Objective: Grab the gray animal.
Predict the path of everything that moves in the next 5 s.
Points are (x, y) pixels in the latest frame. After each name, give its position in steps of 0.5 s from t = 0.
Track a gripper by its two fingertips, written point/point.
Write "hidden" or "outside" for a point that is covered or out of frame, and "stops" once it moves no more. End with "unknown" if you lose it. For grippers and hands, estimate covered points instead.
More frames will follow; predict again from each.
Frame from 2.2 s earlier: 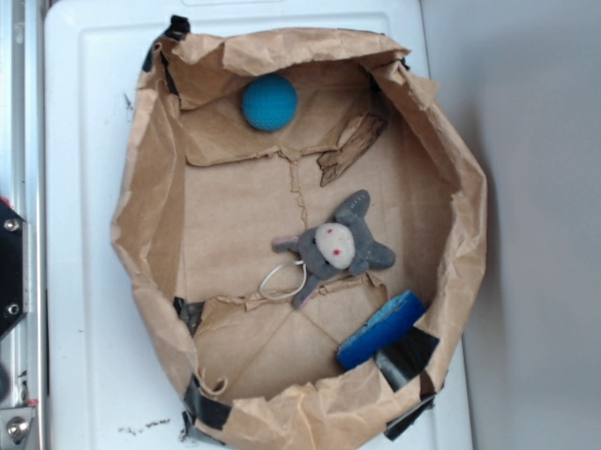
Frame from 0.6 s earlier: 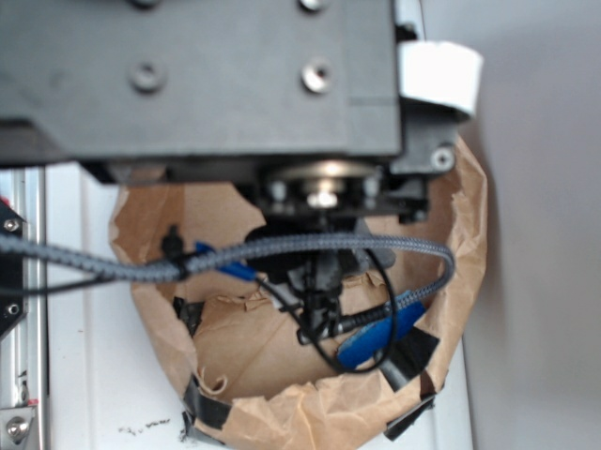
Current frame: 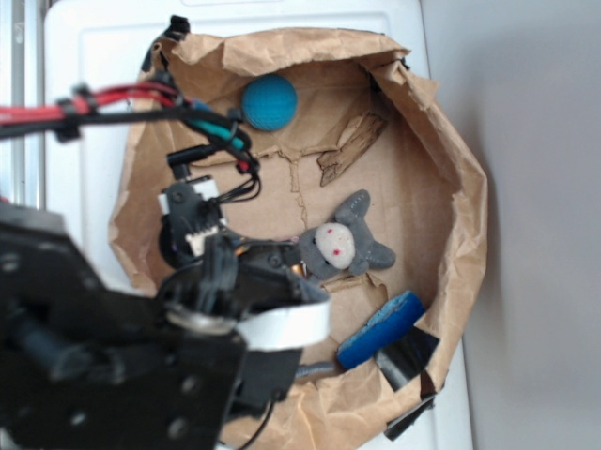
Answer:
black robot gripper: (214, 246)/(249, 323) (247, 182)/(261, 268) (249, 178)/(269, 262) (317, 190)/(329, 272) (385, 202)/(390, 281) (379, 180)/(385, 264) (340, 152)/(350, 232) (285, 131)/(303, 208) (314, 180)/(321, 261) (312, 191)/(324, 270) (309, 198)/(322, 279)

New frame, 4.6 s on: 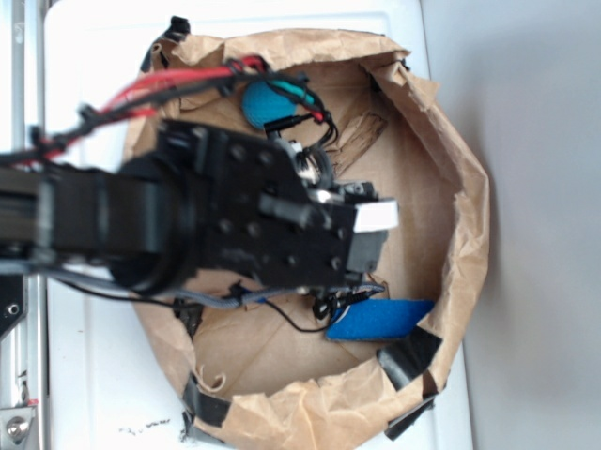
gray plush animal: hidden hidden hidden (346, 234) hidden hidden (383, 202) (383, 202) (383, 202) hidden hidden
blue sponge: (379, 321) (378, 323) (377, 325) (376, 329) (374, 336) (373, 342) stops
black robot gripper: (310, 192)/(324, 272) (308, 199)/(322, 280) (307, 206)/(319, 289) (306, 209)/(321, 291) (309, 201)/(340, 268) (315, 192)/(357, 247) (333, 181)/(372, 234) (348, 169)/(390, 221) (361, 161)/(405, 211) (370, 164)/(405, 215) (379, 170)/(402, 223)

